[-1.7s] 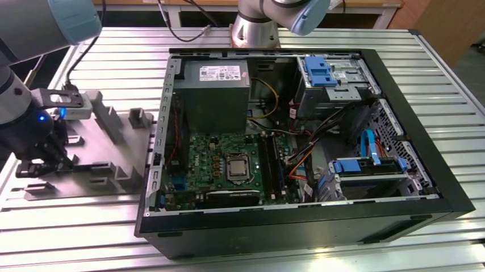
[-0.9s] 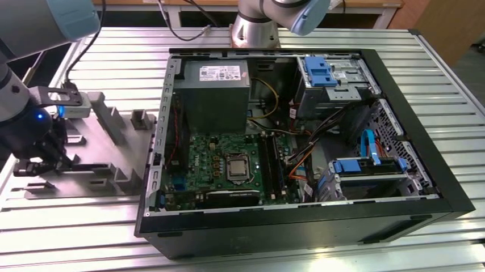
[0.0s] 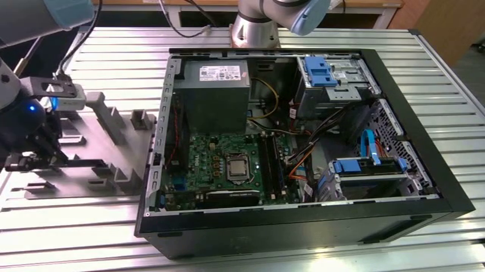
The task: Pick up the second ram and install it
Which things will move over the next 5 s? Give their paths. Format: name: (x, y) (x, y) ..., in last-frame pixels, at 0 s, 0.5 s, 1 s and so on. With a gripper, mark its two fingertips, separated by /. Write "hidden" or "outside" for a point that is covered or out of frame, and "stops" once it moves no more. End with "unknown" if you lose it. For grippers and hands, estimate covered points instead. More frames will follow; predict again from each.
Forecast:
RAM stick: (63, 163) (58, 158) (53, 153) (47, 147) (41, 141) (34, 135) (27, 128) (22, 123) (17, 118) (12, 114) (8, 109)
gripper: (60, 165)/(60, 165) (55, 160)/(55, 161) (49, 155)/(48, 156) (42, 148)/(41, 149) (34, 142)/(34, 143) (27, 136)/(27, 136) (19, 129)/(19, 130) (12, 123)/(12, 124) (6, 117)/(5, 118) (1, 112)/(0, 113) outside

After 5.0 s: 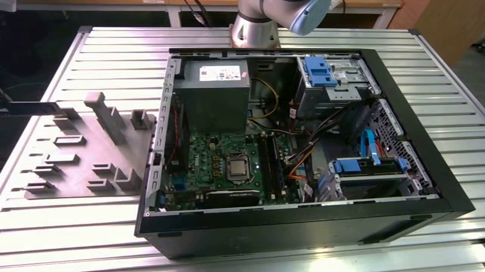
RAM stick: (8, 109) (6, 106) (4, 104) (2, 101) (4, 100) (9, 100) (17, 100) (27, 100) (37, 100) (49, 100) (63, 99)
gripper: outside outside outside outside outside outside (5, 100)/(5, 101) (14, 100)/(13, 101) (24, 99)/(23, 100) (35, 99)/(34, 100) (48, 99)/(48, 99)

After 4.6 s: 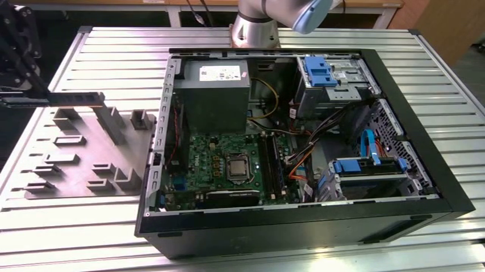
RAM stick: (52, 100) (66, 99) (81, 99) (95, 98) (110, 98) (127, 98) (143, 97) (160, 97) (176, 96) (192, 96) (205, 96)
gripper: (37, 99)/(36, 100) (51, 99)/(51, 99) (66, 98)/(66, 99) (82, 98)/(82, 99) (99, 97)/(99, 98) (116, 97)/(116, 98) (133, 97)/(133, 97) (149, 96)/(149, 97) (166, 96)/(166, 96) (182, 95)/(182, 96) (197, 95)/(197, 96)

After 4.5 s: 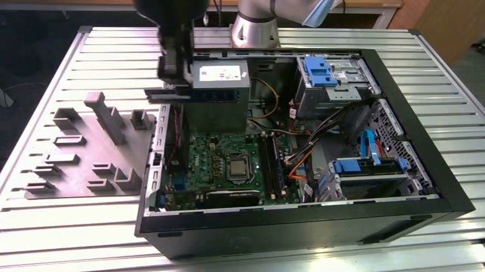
RAM stick: (192, 96) (205, 96) (218, 96) (230, 95) (243, 95) (248, 97) (247, 101) (247, 104) (247, 107) (247, 111) (247, 115)
gripper: (182, 95)/(182, 96) (197, 95)/(197, 96) (212, 94)/(212, 95) (227, 94)/(227, 95) (238, 94)/(238, 94) (238, 94)/(238, 95) (238, 98)/(238, 99) (238, 102)/(238, 103) (238, 106)/(238, 107) (238, 110)/(238, 111) (238, 114)/(238, 114)

